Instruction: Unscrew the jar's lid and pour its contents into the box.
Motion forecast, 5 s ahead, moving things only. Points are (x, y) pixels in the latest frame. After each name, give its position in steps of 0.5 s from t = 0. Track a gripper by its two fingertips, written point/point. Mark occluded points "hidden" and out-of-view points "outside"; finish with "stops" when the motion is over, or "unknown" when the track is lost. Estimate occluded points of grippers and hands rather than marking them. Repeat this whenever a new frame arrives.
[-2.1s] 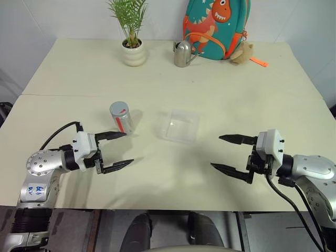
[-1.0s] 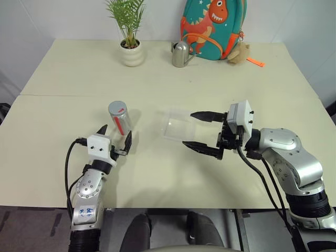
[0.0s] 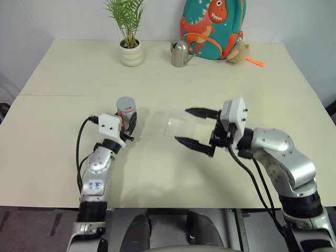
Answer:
silver jar with red stripe: (128, 116) (146, 111) (159, 122) (161, 130) (158, 128) (157, 125) (159, 124) stops
grey lid with red arrow: (126, 104) (143, 98) (157, 108) (159, 115) (156, 114) (155, 111) (158, 110) (155, 106) (156, 107) stops
left gripper: (119, 111)/(136, 112) (141, 105)/(154, 115) (155, 115)/(166, 127) (160, 120)/(170, 134) (157, 118)/(167, 134) (157, 116)/(166, 130) (159, 115)/(168, 129) stops
right gripper: (185, 110)/(174, 137) (156, 85)/(143, 110) (149, 93)/(140, 116) (150, 97)/(147, 121) (155, 79)/(152, 109) (154, 82)/(148, 111) (149, 90)/(139, 115) (179, 81)/(170, 106) (158, 76)/(151, 104) (149, 87)/(142, 114) (165, 87)/(159, 113)

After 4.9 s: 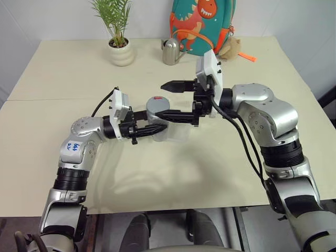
silver jar with red stripe: (159, 122) (159, 124) (159, 124) (159, 124) (157, 122) (152, 116) (155, 98) (154, 85) (171, 84) (175, 79) (148, 67)
grey lid with red arrow: (158, 106) (158, 108) (158, 108) (158, 107) (188, 97) (237, 138) (236, 139) (242, 142) stops
left gripper: (159, 113)/(168, 126) (159, 115)/(168, 129) (159, 115)/(168, 129) (159, 115)/(168, 129) (157, 114)/(166, 127) (152, 109)/(162, 122) (156, 92)/(164, 104) (158, 77)/(162, 93) (177, 80)/(181, 88) (181, 78)/(186, 80) (151, 66)/(157, 64)
right gripper: (160, 87)/(154, 114) (186, 86)/(180, 108) (159, 89)/(153, 113) (151, 96)/(146, 113) (186, 87)/(177, 100) (241, 129)/(227, 137) (242, 112)/(228, 130) (232, 107)/(217, 124) (229, 106)/(214, 122) (226, 107)/(211, 122) (223, 115)/(209, 132)

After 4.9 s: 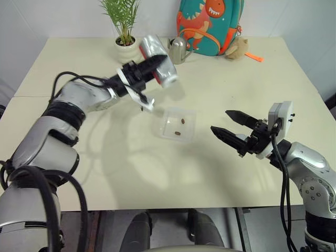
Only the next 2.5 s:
silver jar with red stripe: (159, 61) (106, 93) (103, 104) (103, 114) (102, 113) (99, 115)
grey lid with red arrow: (241, 141) (239, 140) (237, 139) stops
left gripper: (164, 59)/(167, 56) (99, 90)/(114, 95) (97, 102)/(115, 106) (93, 109)/(116, 117) (73, 118)/(94, 129) (116, 129)/(123, 154)
right gripper: (225, 111)/(211, 127) (214, 131)/(201, 151) (215, 125)/(202, 144) (215, 121)/(202, 139) (217, 119)/(206, 140) (223, 124)/(218, 152)

